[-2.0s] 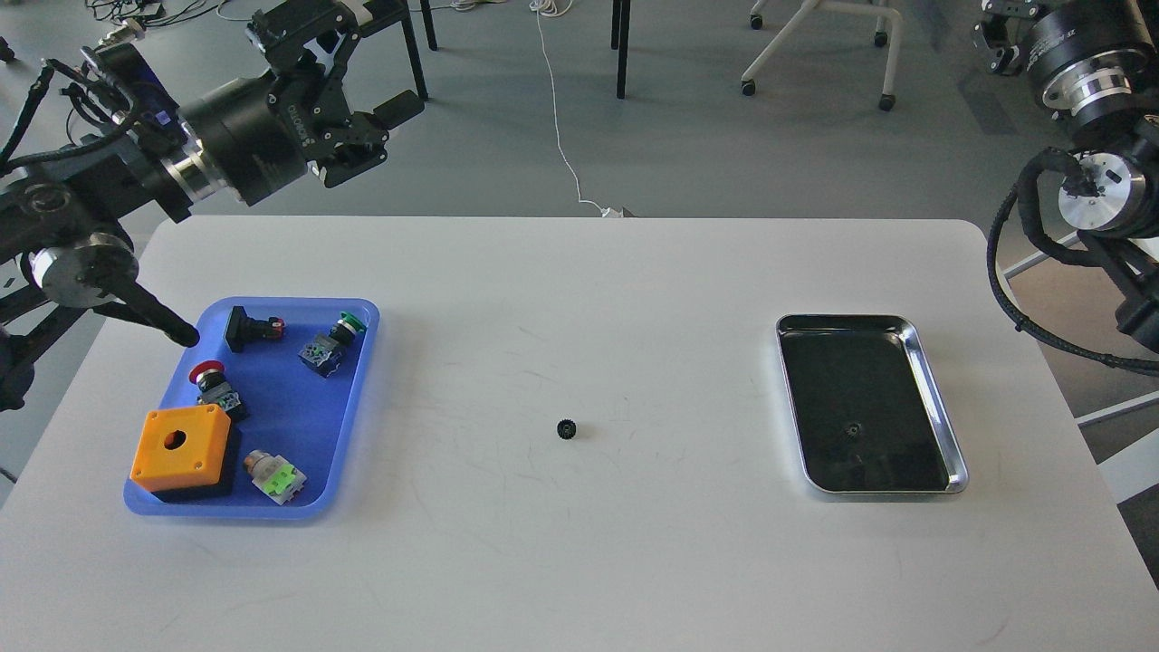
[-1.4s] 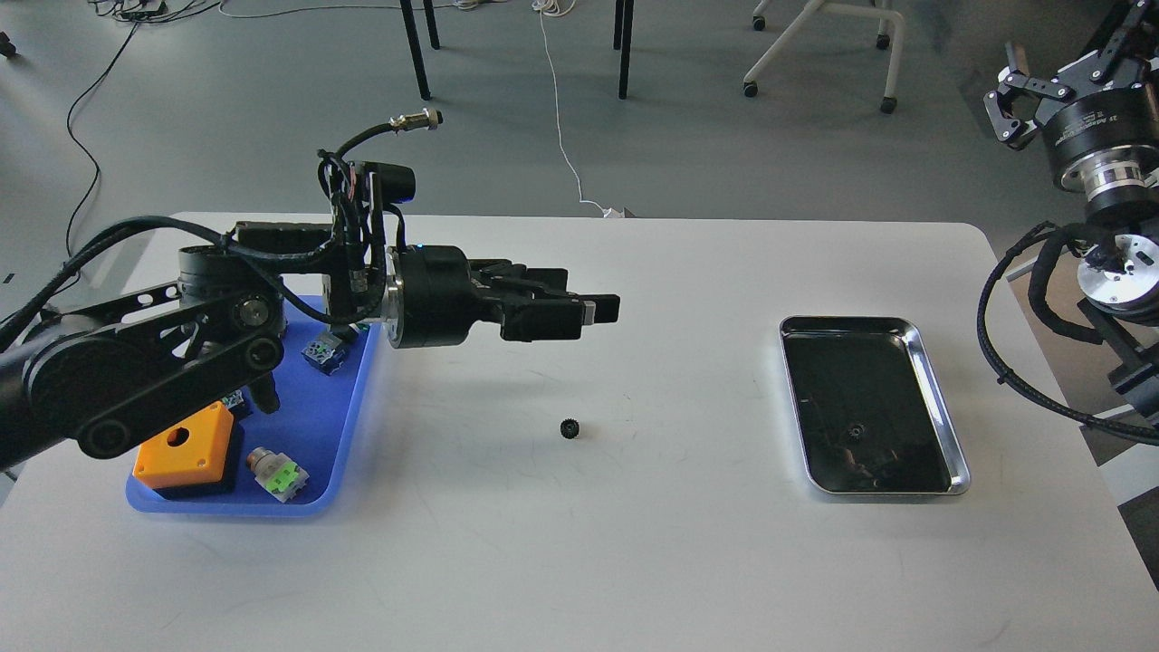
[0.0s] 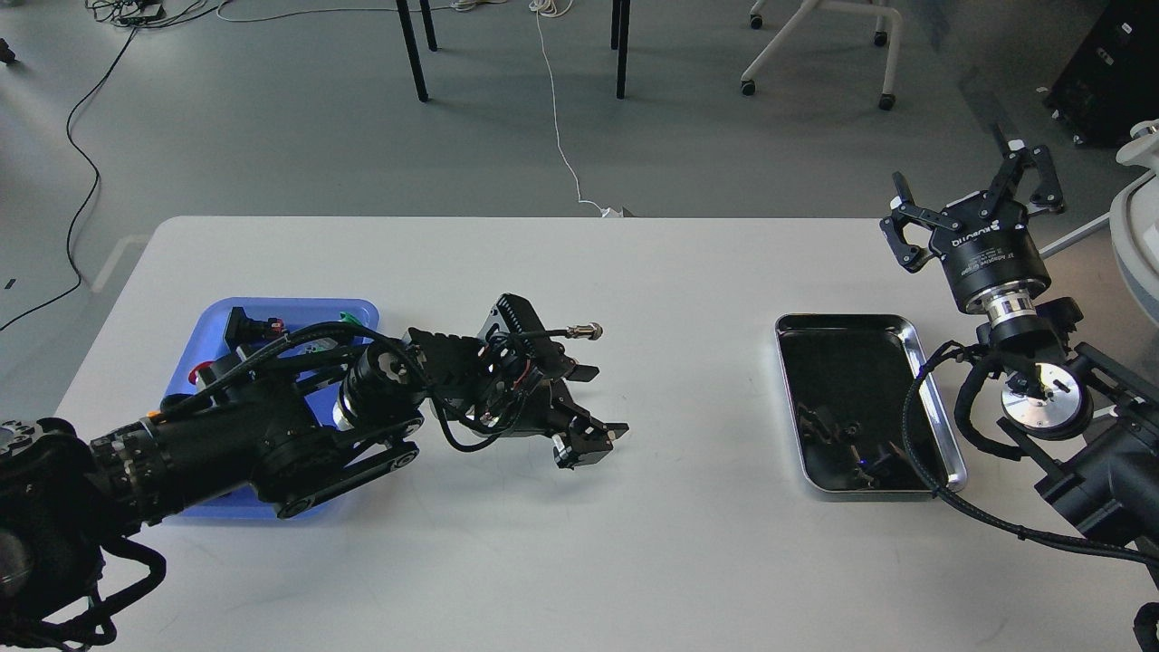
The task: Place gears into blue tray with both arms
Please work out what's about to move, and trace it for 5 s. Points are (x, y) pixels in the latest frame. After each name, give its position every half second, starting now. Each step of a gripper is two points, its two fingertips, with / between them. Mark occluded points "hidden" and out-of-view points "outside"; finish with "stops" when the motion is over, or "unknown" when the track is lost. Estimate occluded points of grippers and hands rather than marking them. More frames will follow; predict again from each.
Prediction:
small black gear: hidden hidden (567, 429) (567, 429) (565, 426) (464, 314) (351, 343) (281, 378) (282, 386) stops
robot's left gripper: (624, 424)/(600, 381) (606, 439)/(586, 404) (586, 443)/(567, 410) (581, 436)/(571, 418) (574, 429)/(569, 421) (489, 314)/(483, 306) (311, 344)/(304, 337) (288, 379)/(279, 372) (299, 390)/(283, 376) (307, 378)/(270, 349) (304, 168)/(248, 170)
robot's right gripper: (991, 124)/(902, 169) (1010, 129)/(919, 174) (1010, 124)/(919, 169) (1010, 118)/(919, 164) (1016, 115)/(924, 161) (1058, 99)/(960, 148) (1061, 98)/(963, 147) (1068, 93)/(969, 142) (1067, 93)/(968, 143) (1067, 95)/(968, 144) (1127, 63)/(1019, 119)

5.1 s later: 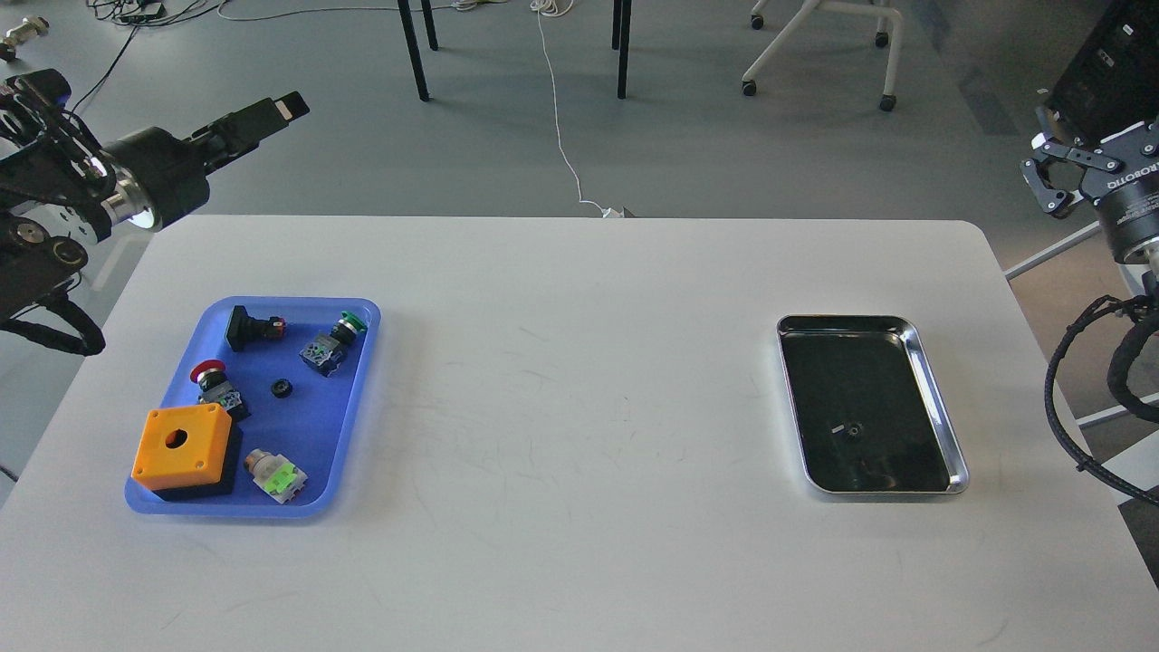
robot's left gripper: (296, 114)/(252, 138) outside outside/(291, 37) (233, 6)/(314, 78) (239, 0)/(320, 73) outside/(315, 71) outside/(317, 71) outside/(314, 69) outside/(305, 66) outside/(303, 68) outside/(293, 66)
robot's right gripper: (1156, 45)/(1043, 106) outside/(1071, 63) (949, 8)/(929, 92) (784, 277)/(836, 286) (817, 409)/(868, 384) (833, 439)/(867, 416) (827, 434)/(853, 416) (830, 436)/(853, 418) (836, 436)/(855, 420) (838, 439)/(856, 425) (849, 443)/(857, 436)

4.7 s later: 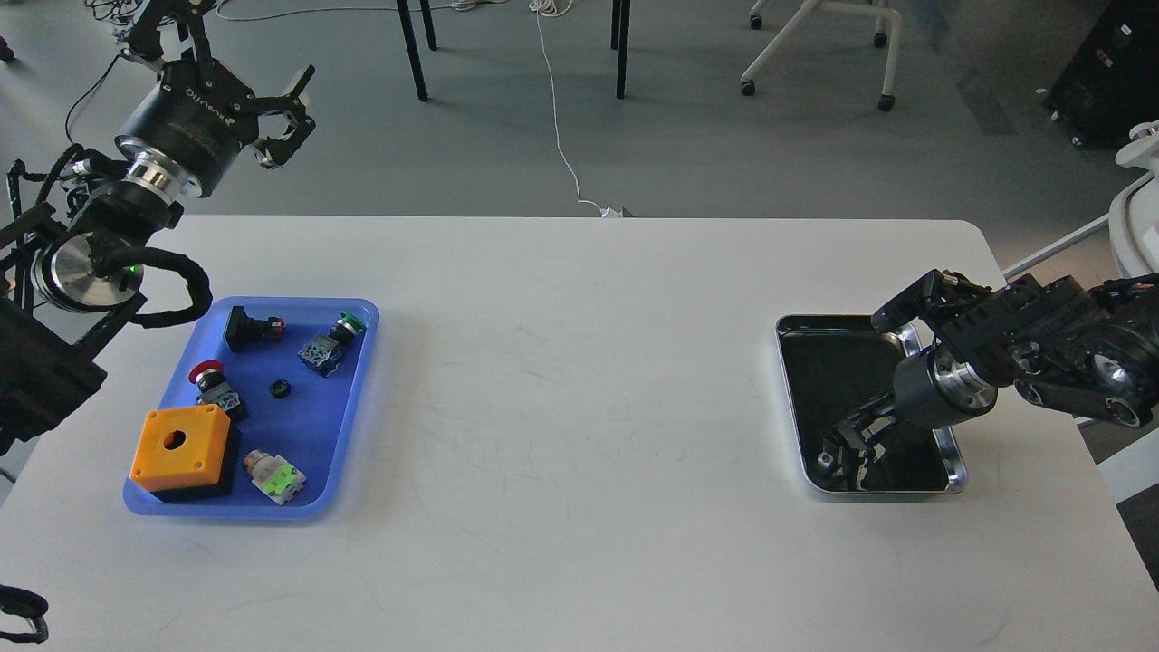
robot's left gripper: outside/(300, 67) outside/(289, 65) outside/(282, 60) outside/(267, 58) outside/(271, 63) outside/(271, 66) outside/(269, 65) outside/(265, 62) outside/(253, 47) outside/(237, 37) outside/(399, 62)
robot's right gripper: (843, 437)/(853, 430) (850, 436)/(858, 430) (761, 320)/(769, 311) (567, 371)/(575, 361) (567, 404)/(576, 395) (579, 423)/(588, 414) (580, 431)/(592, 421) (577, 439)/(598, 420) (499, 369)/(548, 336) (574, 125)/(621, 137) (816, 11)/(816, 75)

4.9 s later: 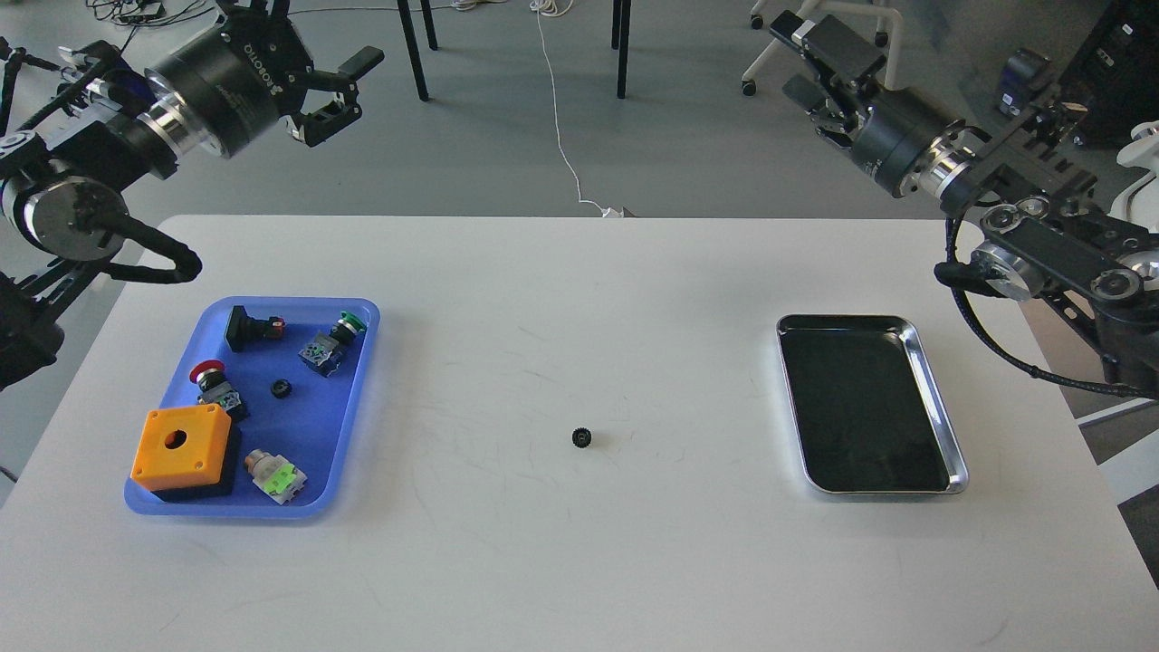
small black gear: (581, 438) (581, 438) (581, 438) (581, 438) (581, 438) (581, 438) (582, 439) (576, 413) (482, 369) (332, 388) (303, 416)
robot's left gripper: outside/(368, 47) (573, 77)/(551, 143) (700, 259)/(644, 251) (662, 408)/(632, 357) (604, 438)/(586, 405) (604, 450)/(586, 419) (601, 450)/(588, 426) (586, 447)/(579, 436) (511, 342)/(503, 332) (343, 390)/(334, 381) (312, 418)/(296, 404)
robot's right gripper: (769, 28)/(781, 83) (964, 13)/(917, 94) (1074, 74)/(984, 139) (1089, 123)/(987, 170) (1077, 135)/(977, 180) (1084, 131)/(983, 176) (1087, 123)/(985, 169) (1099, 117)/(995, 163) (1104, 110)/(998, 156) stops

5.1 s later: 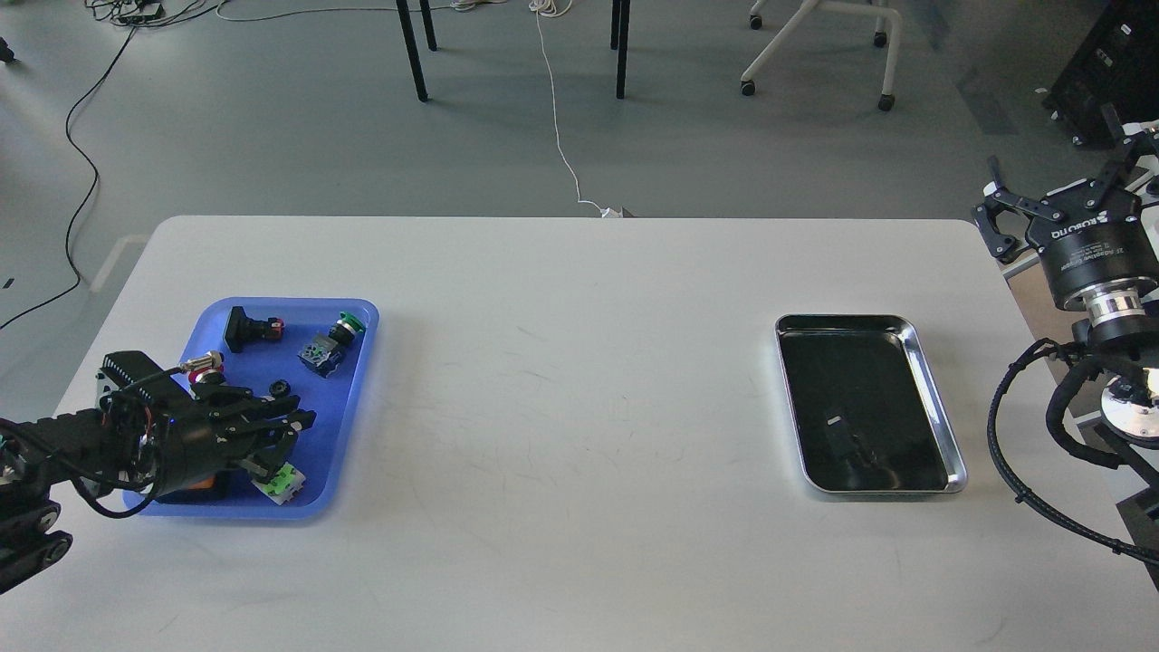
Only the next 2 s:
robot's left gripper: (315, 426)/(290, 405) (331, 351)/(284, 328) (278, 20)/(268, 74) outside/(267, 8) outside/(289, 57)
robot's right gripper: (1104, 109)/(998, 155) (1115, 100)/(1009, 148) outside/(1073, 86) outside/(1093, 36) outside/(1093, 40)

